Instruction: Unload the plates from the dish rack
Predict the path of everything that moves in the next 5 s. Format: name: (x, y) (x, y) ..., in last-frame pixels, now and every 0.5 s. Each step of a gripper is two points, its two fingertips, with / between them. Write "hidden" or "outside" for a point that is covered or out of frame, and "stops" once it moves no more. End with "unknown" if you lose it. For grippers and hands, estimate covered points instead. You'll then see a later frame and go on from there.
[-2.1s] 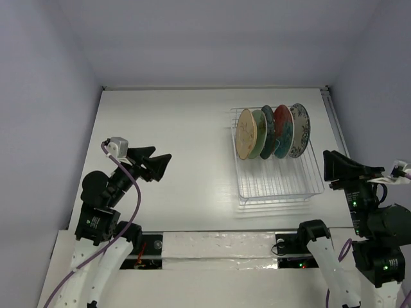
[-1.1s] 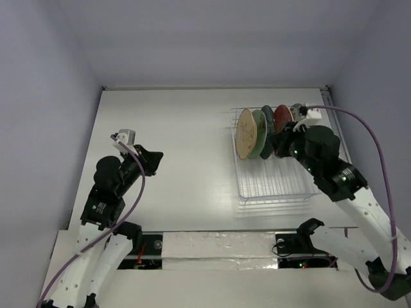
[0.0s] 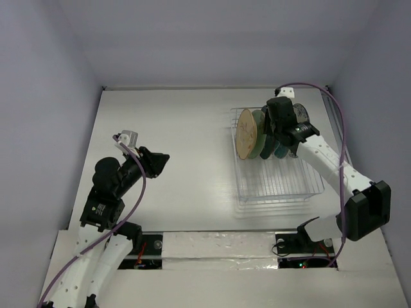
dark teal plate: (267, 132) (270, 129) (275, 119) (262, 103) (171, 141) (169, 146) (170, 152) stops
left gripper: (170, 156)/(168, 155) (172, 156)/(170, 155) (175, 157)/(173, 156) (171, 155)/(170, 153) (160, 153)/(158, 151) stops
right gripper: (265, 126)/(274, 124) (268, 123)/(274, 122) (278, 116)/(282, 115) (277, 108)/(281, 107) (184, 134)/(186, 136) (181, 141)/(184, 144) (183, 151)/(186, 151) (196, 144)/(200, 131) (280, 120)/(286, 110) (279, 134)/(287, 130) (282, 126)/(288, 126)

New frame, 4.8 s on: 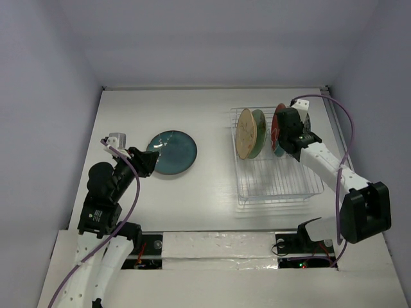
red and turquoise plate: (280, 130) (288, 125) (244, 130) (195, 137) (170, 140) (171, 145) (172, 150) stops
right gripper: (278, 129)/(284, 129) (288, 122)/(292, 122) (247, 129)/(252, 130) (203, 136)/(207, 138) (181, 142)/(184, 142) (180, 149)/(182, 141) (179, 157)/(180, 141) (184, 158)/(182, 139) (250, 133)/(257, 113) (288, 130)/(301, 127) (288, 126)/(297, 125)

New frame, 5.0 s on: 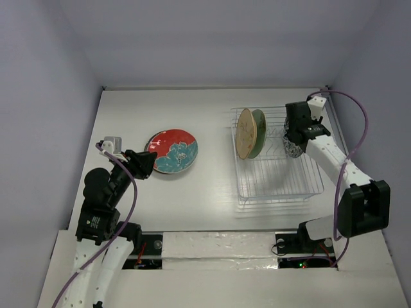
white plate with dark floral rim: (295, 130) (295, 128) (293, 119) (228, 101) (182, 128) (169, 139) (169, 143) (169, 148) stops
right gripper: (288, 126)/(297, 125) (290, 123)/(295, 123) (292, 116)/(296, 117) (242, 110)/(246, 114) (198, 134)/(202, 138) (184, 145)/(188, 148) (180, 148)/(184, 151) (177, 156)/(187, 155) (187, 164)/(185, 145) (218, 149)/(222, 137) (250, 134)/(259, 129)

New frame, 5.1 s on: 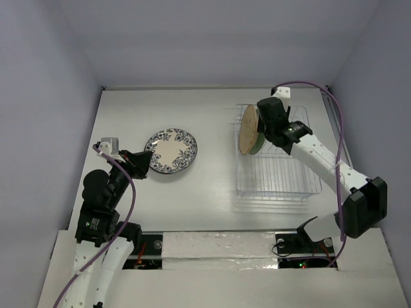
light green flower plate: (258, 130) (258, 129) (270, 113) (237, 107) (173, 142) (168, 147) (168, 146) (169, 149) stops
right gripper: (258, 130)/(268, 127) (259, 125)/(264, 124) (275, 113)/(279, 113) (254, 107)/(258, 108) (187, 135)/(191, 139) (183, 143)/(187, 147) (181, 144)/(185, 148) (179, 151)/(184, 149) (201, 151)/(203, 138) (246, 132)/(255, 134) (248, 128)/(255, 128)

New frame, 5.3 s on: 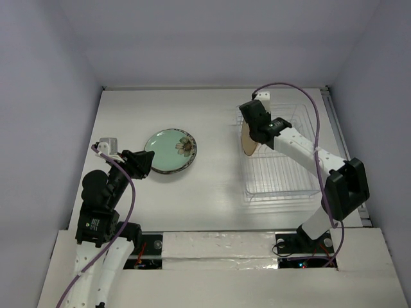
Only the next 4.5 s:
tan bird-pattern plate: (250, 130) (250, 117) (209, 123) (175, 138) (169, 146) (169, 149) stops
left gripper: (155, 152)/(153, 151) (155, 152)/(153, 151) (155, 152)/(153, 151) (155, 152)/(153, 151) (155, 152)/(153, 151) (155, 152)/(153, 151) (155, 152)/(153, 151) (158, 152)/(145, 151) (157, 151)/(139, 150) (155, 151)/(137, 150)
right gripper: (249, 125)/(254, 124) (254, 114)/(258, 114) (220, 123)/(224, 125) (188, 138)/(192, 142) (178, 145)/(190, 151) (178, 152)/(184, 143) (202, 152)/(202, 138) (250, 144)/(258, 157) (272, 149)/(285, 175) (275, 153)/(287, 179)

